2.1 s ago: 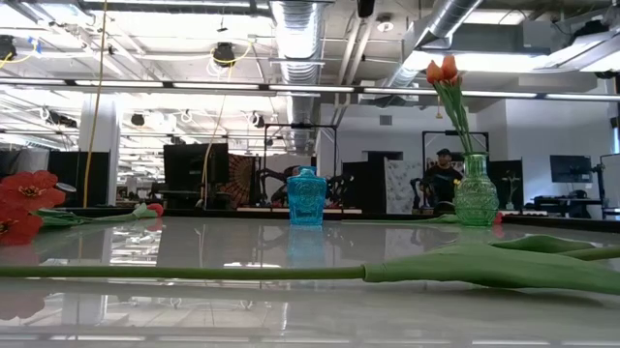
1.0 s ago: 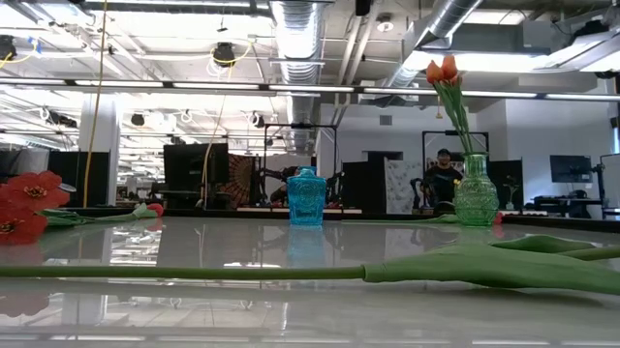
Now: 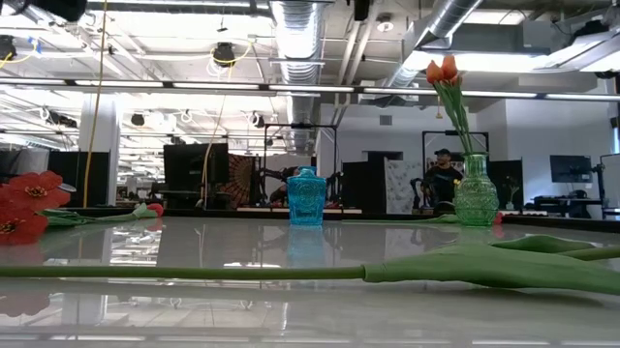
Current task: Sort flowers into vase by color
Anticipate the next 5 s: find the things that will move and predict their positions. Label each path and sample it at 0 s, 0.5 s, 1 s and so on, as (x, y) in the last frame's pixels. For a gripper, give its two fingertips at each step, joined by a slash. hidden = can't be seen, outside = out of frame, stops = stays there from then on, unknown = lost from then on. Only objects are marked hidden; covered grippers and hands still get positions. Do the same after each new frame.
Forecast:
red blossom flower stem: (35, 209) (35, 209) (39, 209) (42, 209) (46, 209) stops
robot's left gripper: outside outside outside outside outside outside outside outside outside outside (35, 85)/(44, 54)

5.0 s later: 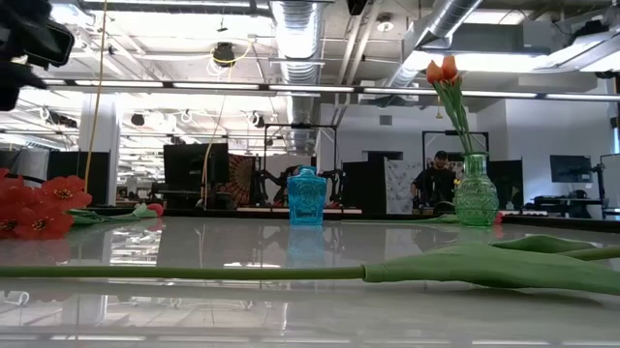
red blossom flower stem: (47, 209) (47, 209) (47, 209) (47, 209) (47, 209) (40, 203) (114, 148) (184, 57) (211, 11) (248, 10) (262, 22)
robot's left gripper: (42, 86)/(52, 56) (90, 119)/(103, 103) (93, 179)/(112, 173) (82, 207)/(101, 205) (89, 225)/(108, 224) (98, 223)/(103, 223) (169, 148)/(171, 147) (206, 66)/(207, 65) (238, 39)/(238, 37) (279, 29)/(279, 28) (293, 32)/(293, 31)
robot's right gripper: outside outside outside/(310, 16) (324, 1)/(318, 35) (325, 6)/(318, 38) (325, 6)/(318, 38) (324, 9)/(318, 40) (319, 16)/(310, 24) (307, 19)/outside (292, 21)/outside (278, 42)/outside

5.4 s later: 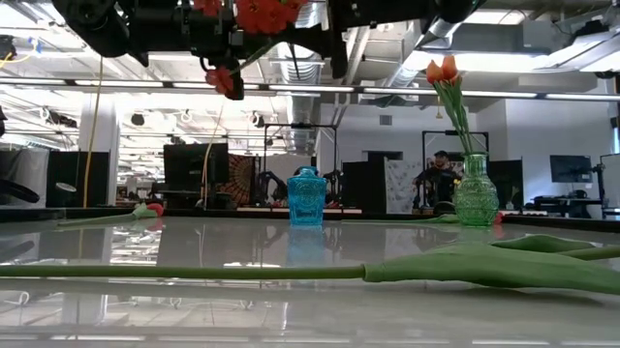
red blossom flower stem: (260, 23) (263, 23) (263, 18) (263, 17) (260, 15) (260, 14) (266, 2) (309, 3) (325, 1) (302, 1) (278, 2)
robot's left gripper: (294, 31)/(294, 29) (292, 40)/(292, 39) (290, 32)/(290, 30) (290, 24)/(290, 22) (292, 28)/(292, 27) (292, 23)/(292, 22) (292, 26)/(290, 5) (266, 21)/outside (260, 12)/outside (283, 5)/outside (285, 13)/outside
robot's right gripper: (274, 33)/outside (272, 29)/outside (270, 23)/outside (270, 20)/outside (270, 18)/outside (269, 14)/outside outside outside outside outside outside

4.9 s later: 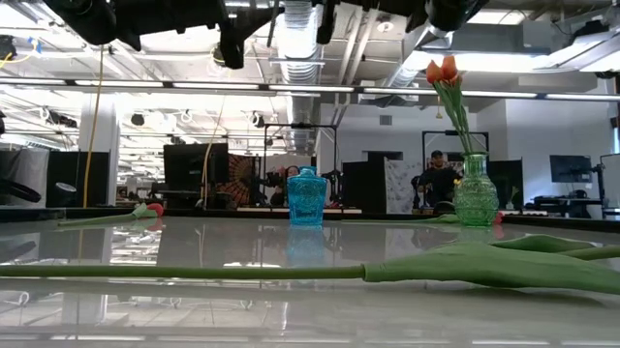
red blossom flower stem: (277, 2) (279, 3) (281, 5) (265, 4) (252, 3) (82, 8) hidden hidden hidden hidden hidden
robot's left gripper: (284, 7)/outside (285, 16)/outside (283, 3)/(283, 0) outside outside outside outside outside outside outside outside

